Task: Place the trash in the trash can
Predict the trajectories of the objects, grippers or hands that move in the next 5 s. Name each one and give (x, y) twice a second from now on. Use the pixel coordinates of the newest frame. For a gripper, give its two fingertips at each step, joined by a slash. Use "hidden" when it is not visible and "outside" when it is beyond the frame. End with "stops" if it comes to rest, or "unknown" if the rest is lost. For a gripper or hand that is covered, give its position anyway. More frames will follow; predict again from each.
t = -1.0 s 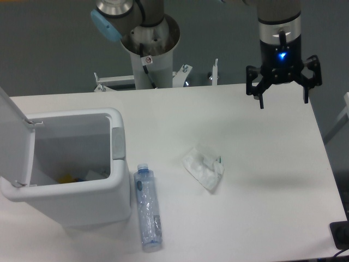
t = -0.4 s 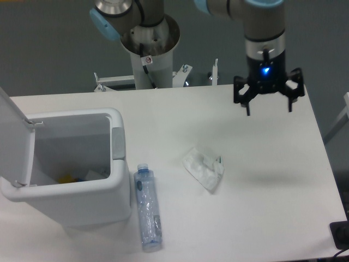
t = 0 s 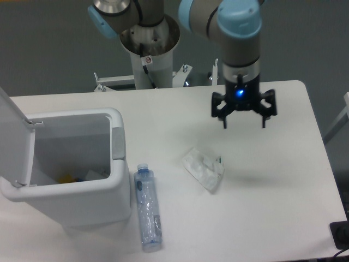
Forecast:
crumpled white wrapper: (204, 169) (204, 169) (204, 169) (214, 174) (225, 179) (236, 184) (149, 172) (53, 150) (85, 167) (92, 170) (92, 170)
gripper: (259, 125)/(225, 125) (233, 137)/(202, 136) (218, 149)/(190, 149) (213, 154)/(200, 155) (213, 155)/(213, 155) (246, 168)/(246, 168) (175, 155)/(175, 155) (71, 137)/(71, 137) (95, 133)/(49, 124) (181, 184)/(141, 186) (180, 220)/(147, 223)

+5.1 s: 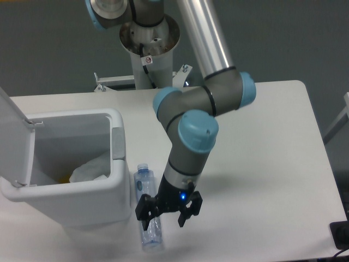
clear plastic bottle: (148, 208) (148, 208) (148, 208) (148, 208) (149, 206) (162, 205) (186, 201) (137, 178) (89, 170) (68, 177) (60, 182)
gripper: (179, 224)/(147, 227) (176, 233)/(144, 236) (171, 234)/(140, 237) (168, 232)/(138, 236) (163, 233)/(144, 236) (168, 233)/(148, 236) (227, 231)/(199, 234) (196, 184)/(160, 183) (100, 195)/(64, 189) (86, 179)/(34, 167) (240, 163)/(193, 164)

